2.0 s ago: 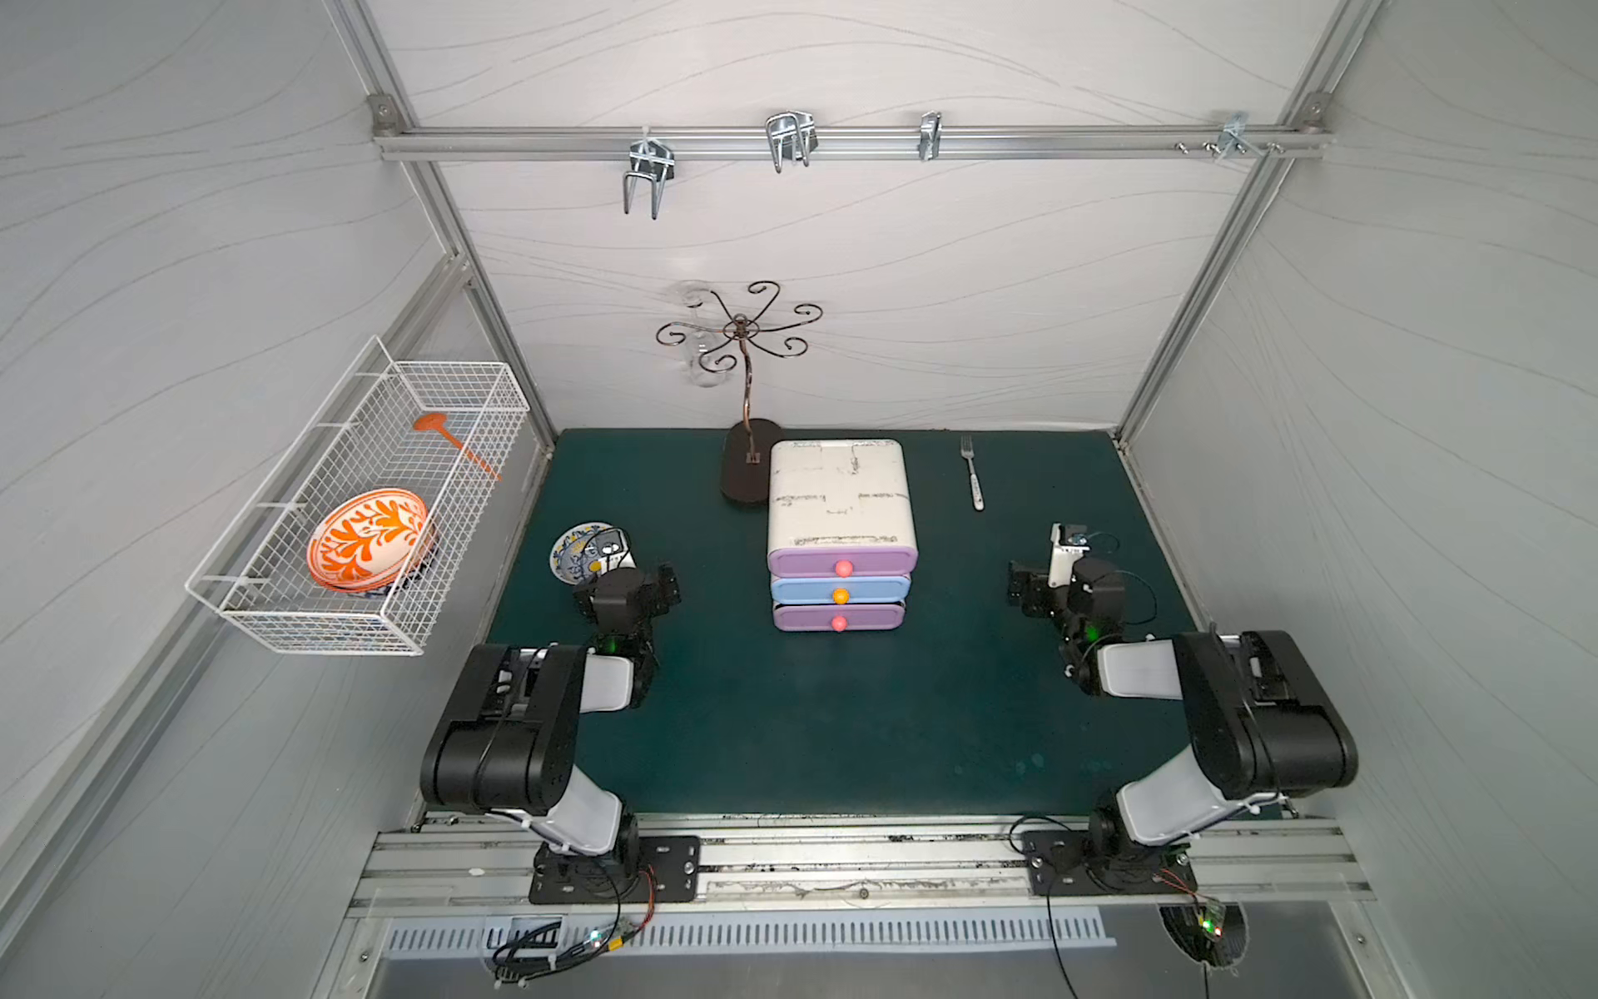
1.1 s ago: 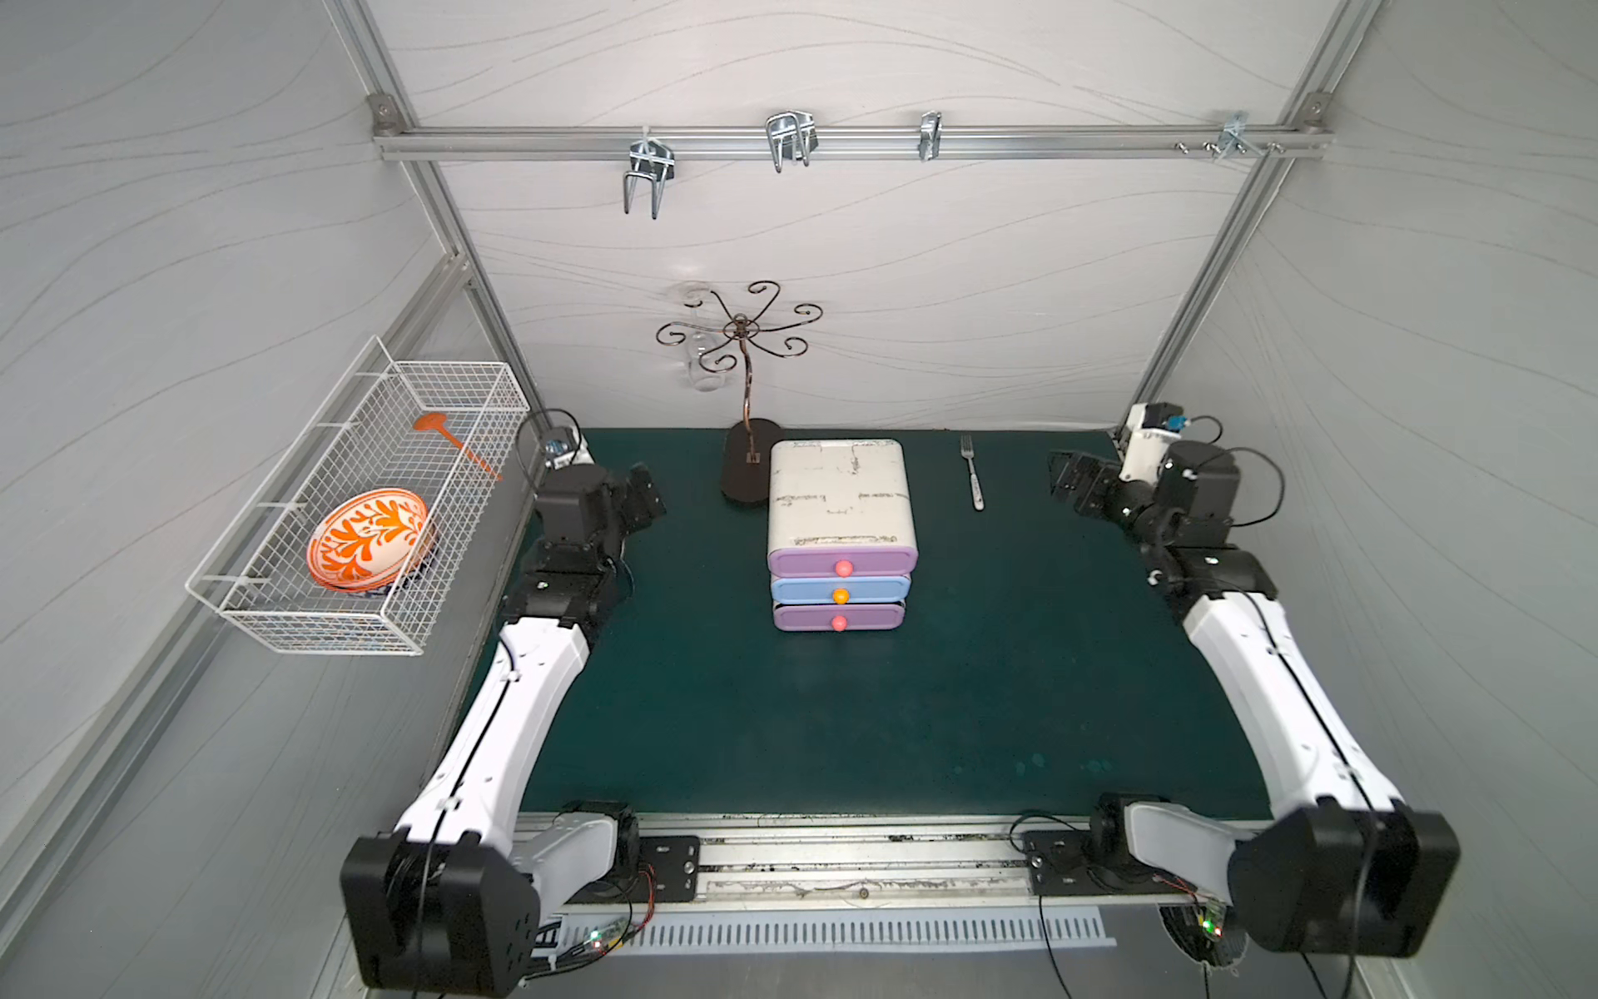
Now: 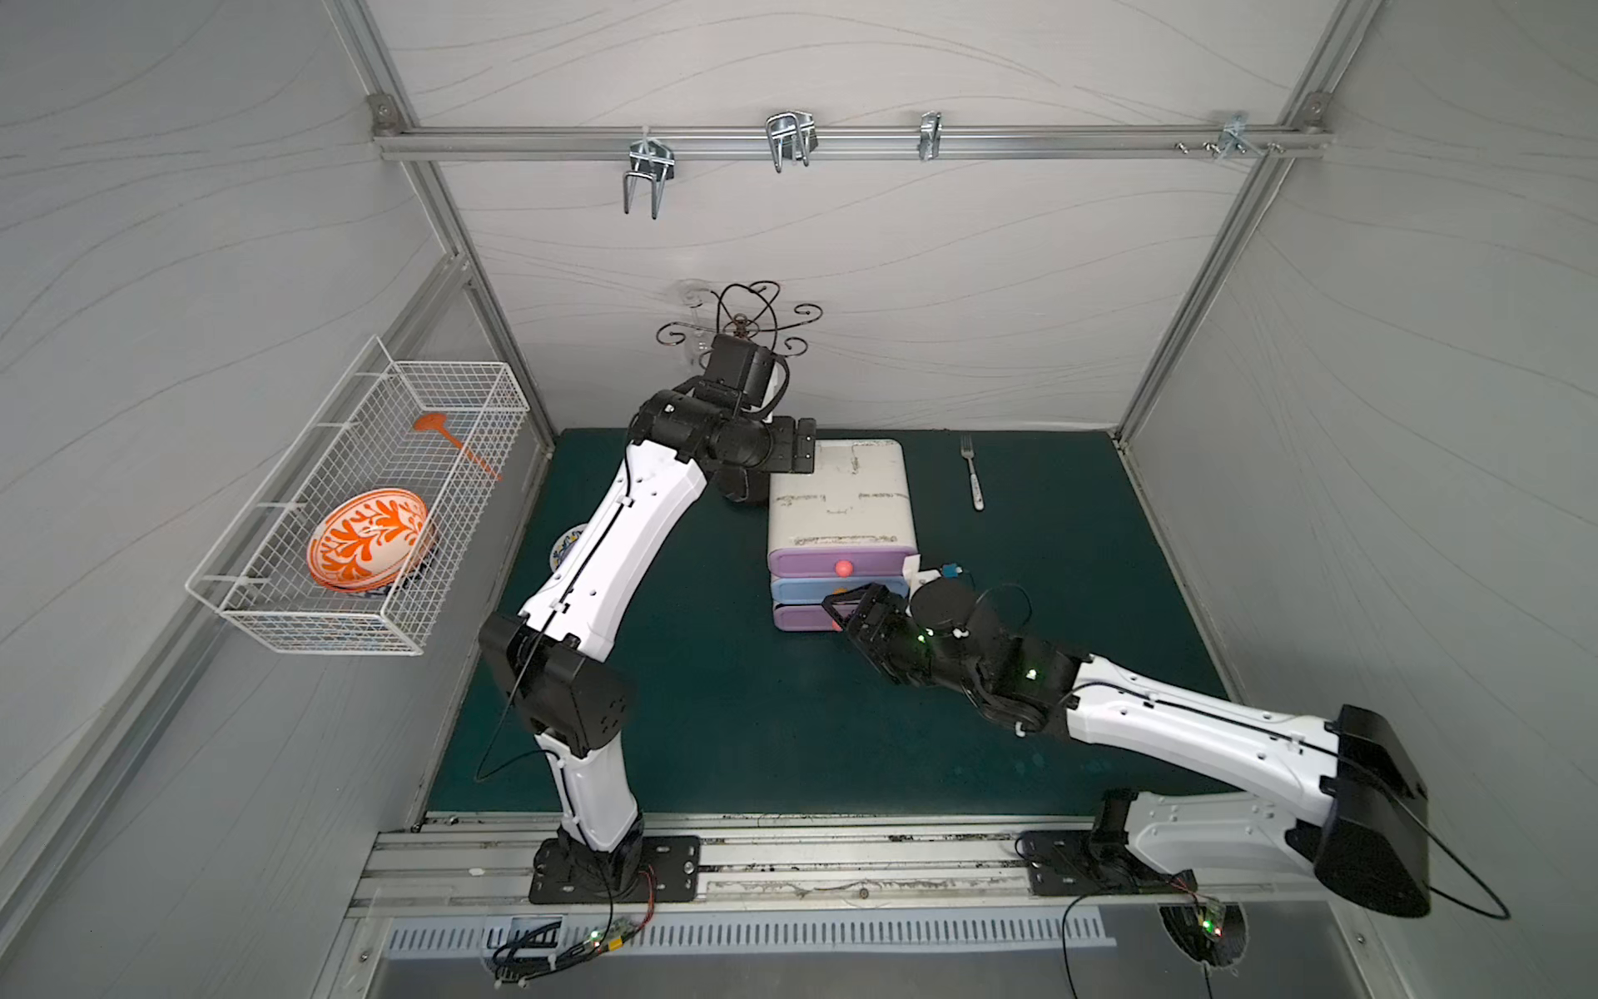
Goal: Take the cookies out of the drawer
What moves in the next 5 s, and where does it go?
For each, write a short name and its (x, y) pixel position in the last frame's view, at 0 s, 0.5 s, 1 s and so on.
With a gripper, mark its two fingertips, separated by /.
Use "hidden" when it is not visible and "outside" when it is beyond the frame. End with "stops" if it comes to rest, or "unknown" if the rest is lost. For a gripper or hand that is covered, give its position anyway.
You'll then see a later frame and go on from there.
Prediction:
purple drawer with pink knob: (842, 524) (842, 524) (842, 524) (842, 524) (842, 524) (842, 524) (842, 524) (842, 543) (843, 573) (845, 591) (846, 597)
white cookie packet: hidden hidden hidden hidden hidden hidden hidden (861, 559) (863, 585) (865, 603) (866, 609)
white cookie packet: hidden hidden hidden hidden hidden hidden hidden (811, 562) (814, 588) (815, 606) (816, 612)
robot's left gripper: (744, 443)/(808, 447) (763, 428)/(820, 429) (775, 432)/(828, 434) stops
robot's right gripper: (826, 599)/(851, 628) (838, 580)/(865, 611) (836, 591)/(860, 619) (829, 574)/(849, 600) (832, 556)/(850, 580) (834, 558)/(846, 574) (837, 563)/(845, 573) (836, 587)/(844, 596) (842, 628)/(851, 636) (842, 646)/(851, 654) (845, 651)/(854, 660)

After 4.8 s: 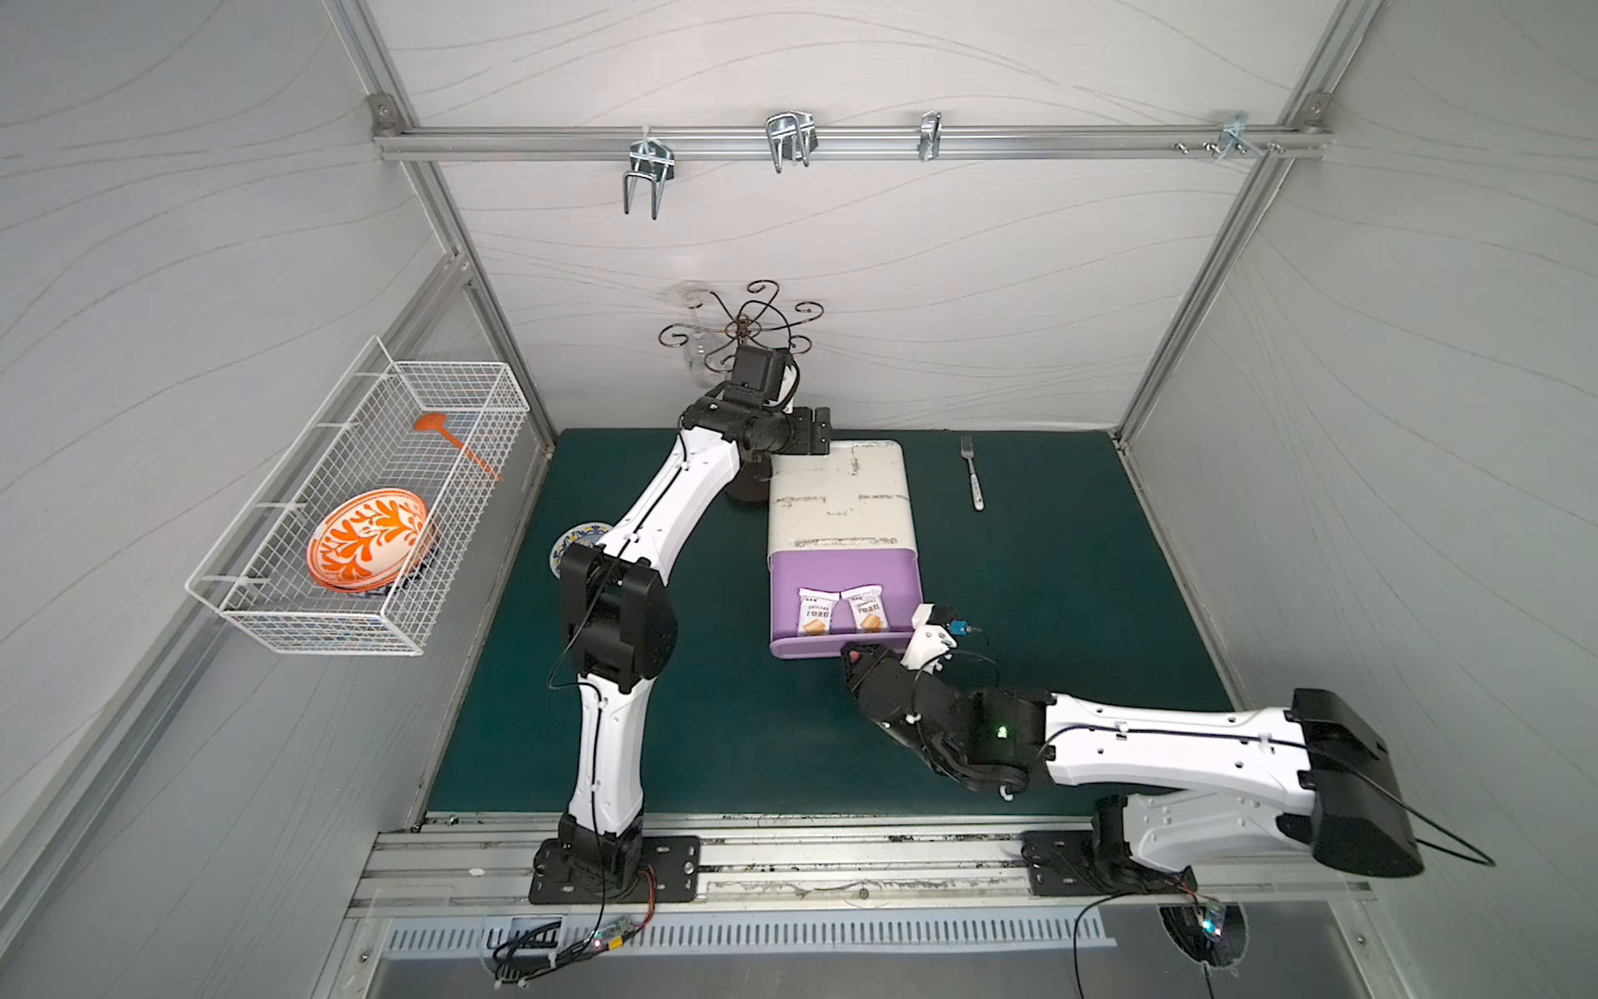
robot's left gripper: (779, 433)/(832, 435) (769, 439)/(824, 437) (737, 433)/(792, 422) (682, 440)/(743, 420) (703, 633)/(758, 608) (748, 632)/(777, 593) (765, 598)/(785, 563) (778, 594)/(793, 564) (784, 584)/(795, 564) stops
robot's right gripper: (844, 650)/(853, 659) (843, 650)/(859, 664) (839, 649)/(872, 677) (863, 660)/(903, 688) (897, 572)/(938, 602) (855, 546)/(894, 570) (851, 556)/(891, 578) (849, 566)/(890, 588) (844, 590)/(889, 608) (844, 608)/(894, 617) (841, 605)/(892, 606)

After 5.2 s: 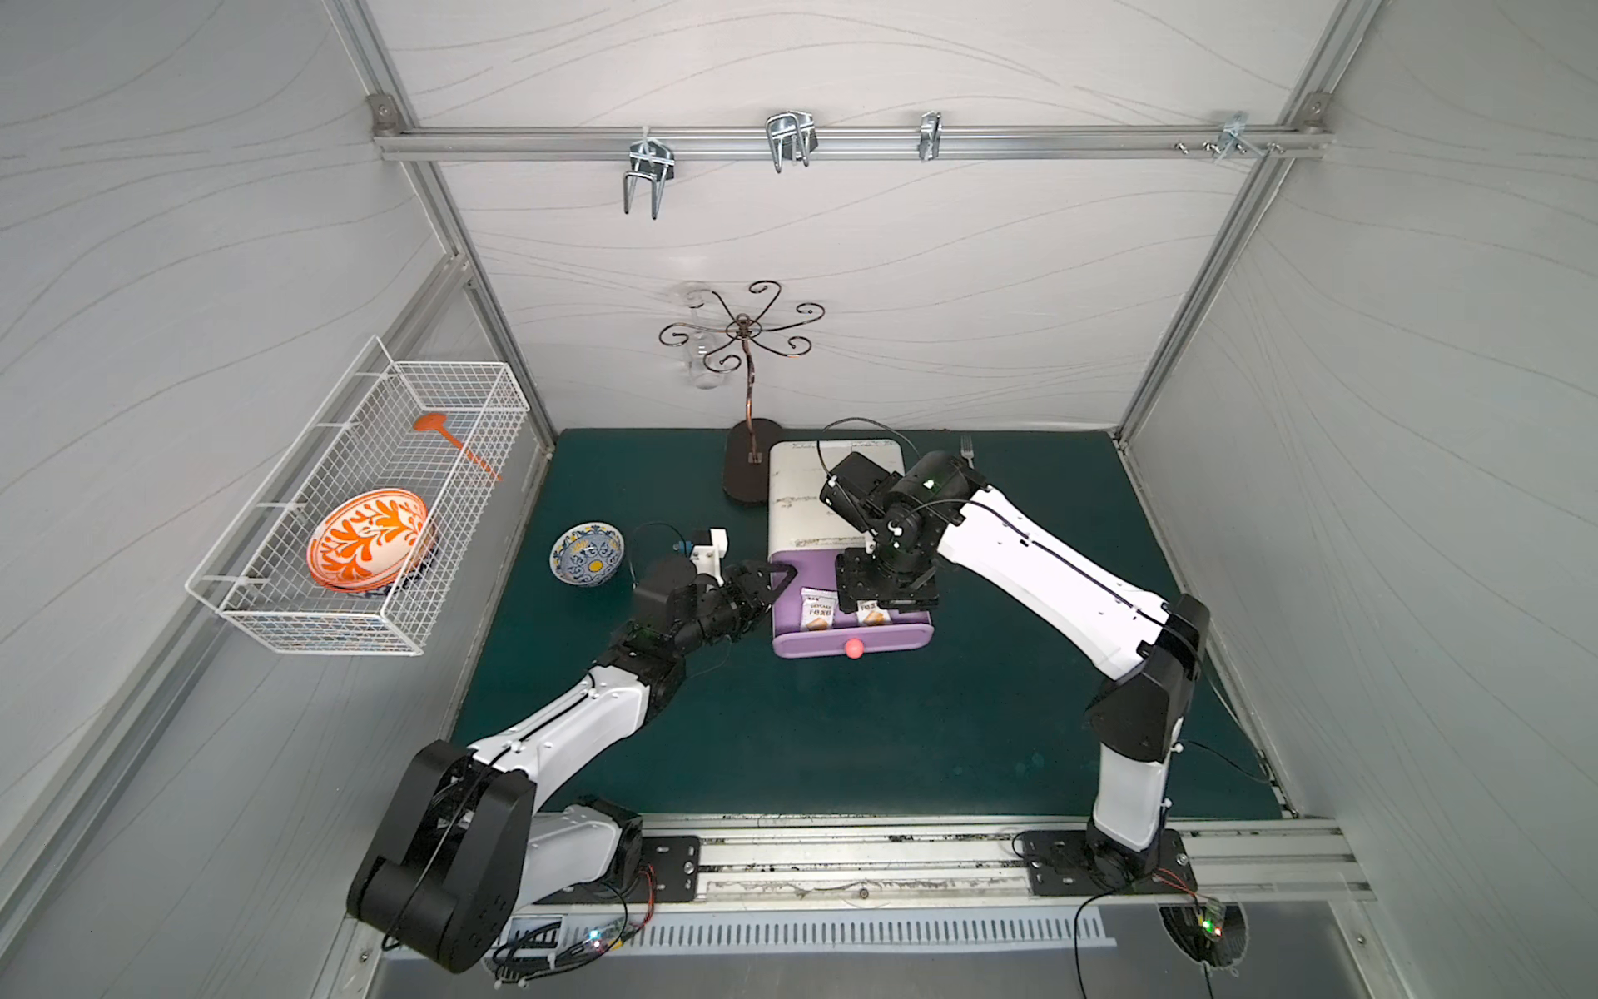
white cookie packet: (871, 607) (871, 604) (874, 604) (877, 603) (913, 586) (969, 559) (998, 601) (994, 634) stops
robot's right gripper: (843, 606)/(894, 606) (845, 609)/(893, 606) (851, 609)/(892, 604) (861, 597)/(883, 594) (857, 578)/(878, 575) (957, 529)/(982, 533) (994, 594)/(1028, 601) (969, 543)/(1006, 575) (912, 553)/(930, 580) (909, 574)/(919, 598) (906, 577)/(911, 594)

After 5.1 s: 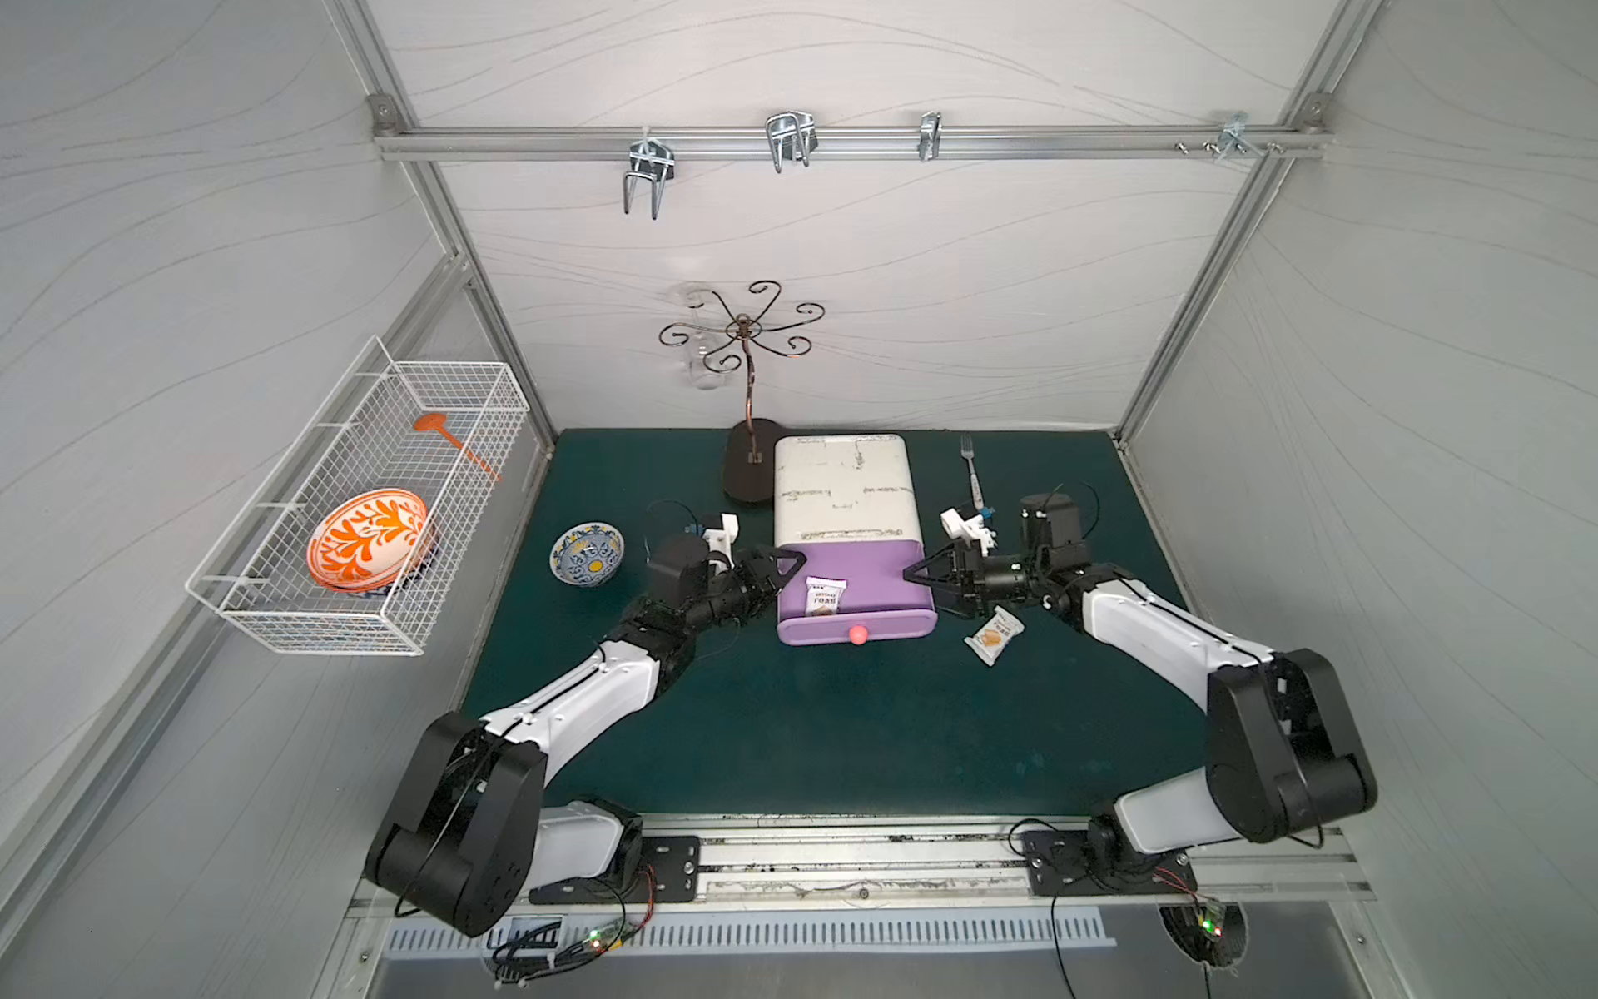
robot's left gripper: (792, 572)/(805, 555) (775, 589)/(801, 559) (734, 577)/(766, 538) (751, 585)/(806, 567) (787, 580)/(847, 581) (793, 596)/(851, 602) (794, 596)/(847, 606) (796, 598)/(845, 606) (805, 596)/(839, 601) (806, 588)/(833, 593) (809, 552)/(838, 556)

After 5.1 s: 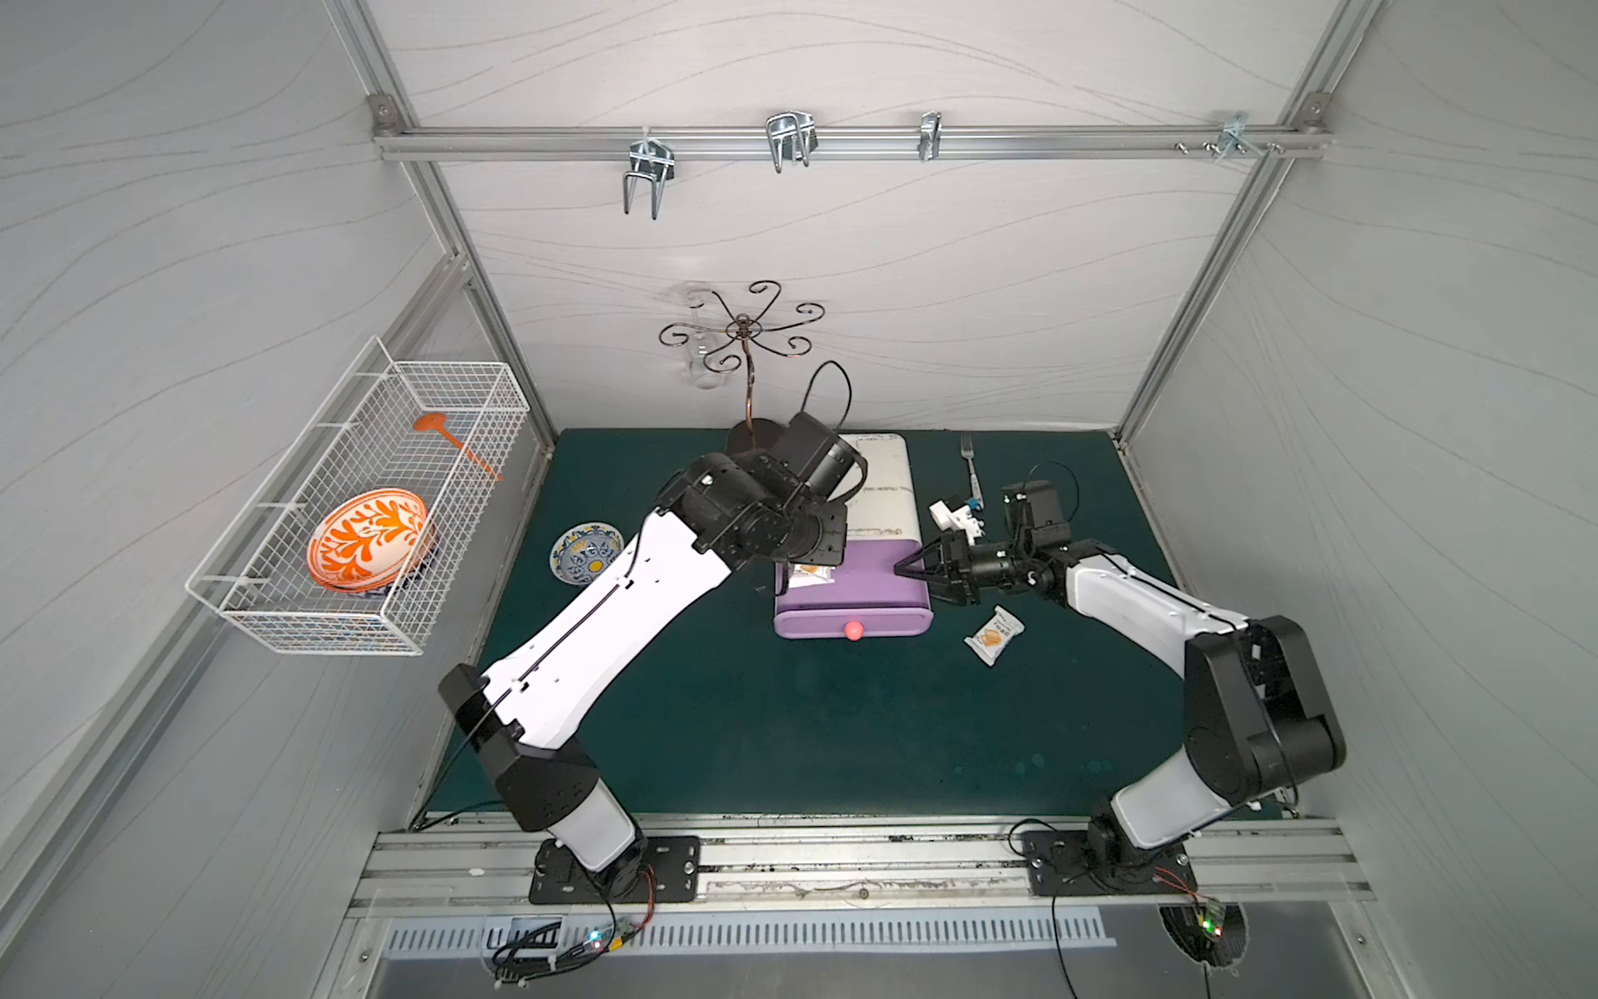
purple drawer with pink knob: (851, 582) (851, 579) (851, 579) (851, 579) (849, 577) (849, 574) (847, 554) (846, 539) (846, 526) stops
white cookie packet: (809, 569) (706, 577) (686, 632) (692, 639) hidden (692, 639) (692, 639) (692, 639) (692, 639) (692, 639) hidden
robot's left gripper: (801, 529)/(831, 532) (668, 566)/(696, 561) (669, 608)/(706, 599) (667, 588)/(712, 571) (776, 681)/(789, 677) (815, 627)/(819, 625) (812, 596)/(816, 594) (811, 584)/(813, 583) (809, 577)/(812, 576) (801, 569)/(820, 557) (763, 556)/(791, 539)
robot's right gripper: (898, 570)/(904, 582) (897, 567)/(903, 579) (897, 565)/(904, 577) (897, 564)/(904, 577) (896, 563)/(903, 576) (895, 562)/(903, 576) (938, 545)/(951, 572) (918, 491)/(922, 496) (874, 508)/(875, 509) (872, 516)/(872, 517) (884, 502)/(895, 512)

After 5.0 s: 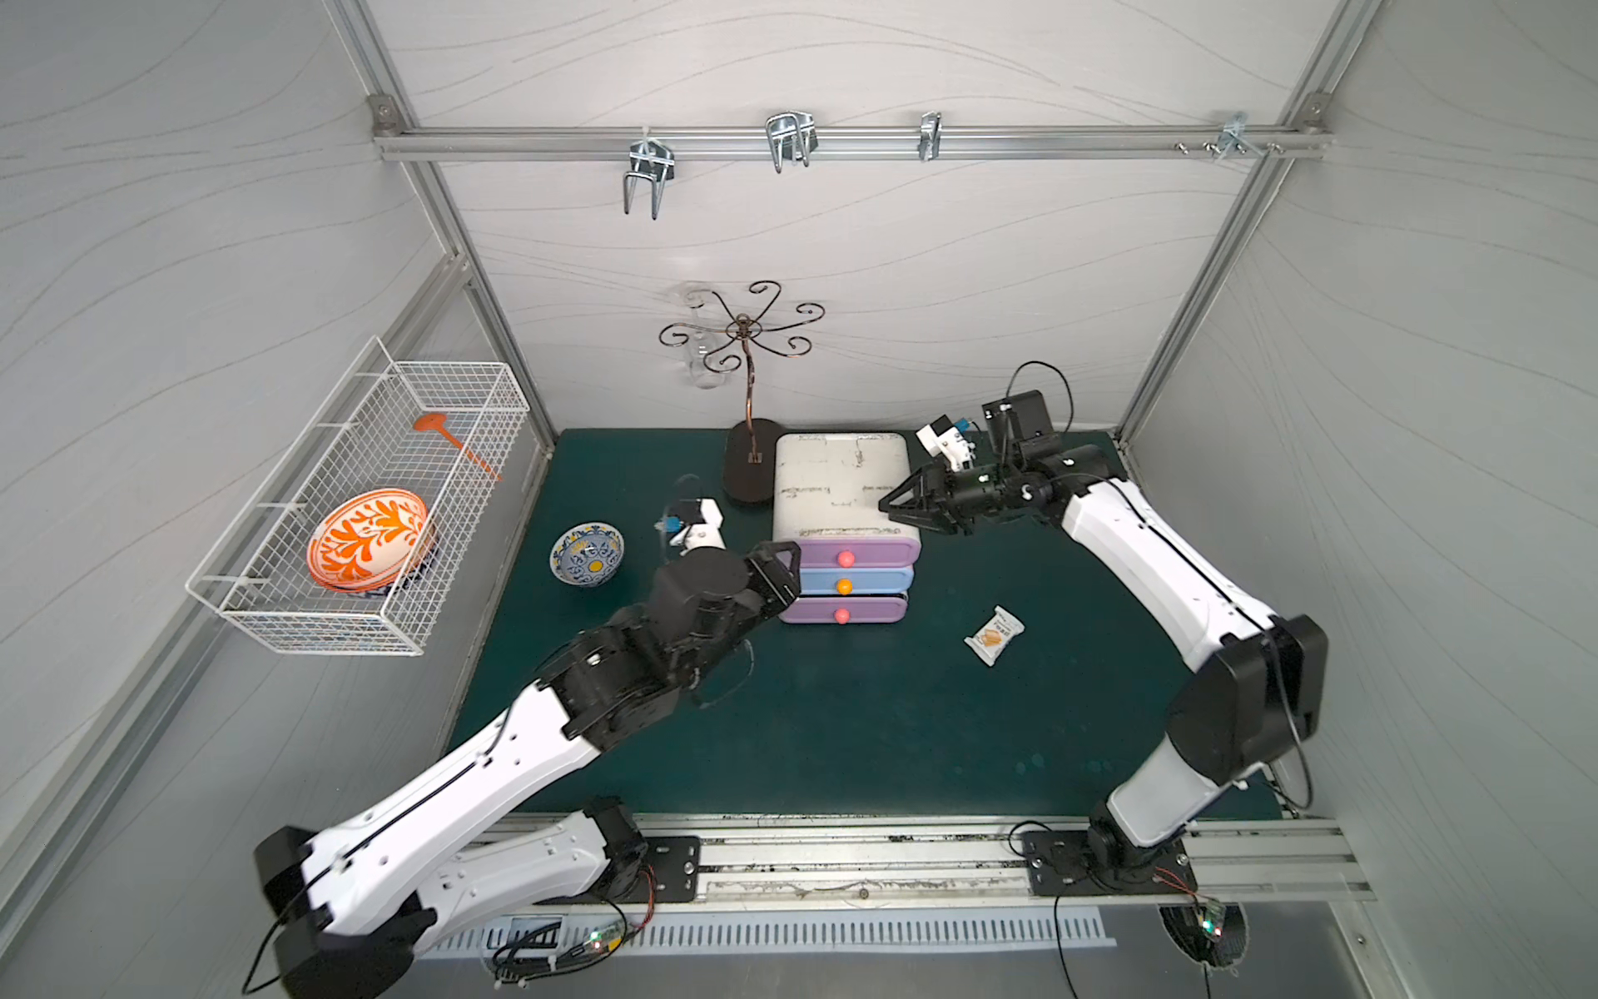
robot's left gripper: (763, 556)/(791, 540) (794, 435)/(825, 420) (797, 463)/(829, 453) (787, 467)/(816, 457) (786, 465)/(814, 454) (768, 460)/(795, 445) (761, 453)/(788, 436) (773, 441)/(797, 420) (796, 423)/(819, 404) (797, 432)/(820, 417) (797, 432)/(820, 418)
robot's right gripper: (884, 502)/(894, 512) (864, 647)/(883, 665) (839, 593)/(852, 611) (831, 572)/(843, 589) (835, 574)/(848, 590) stops

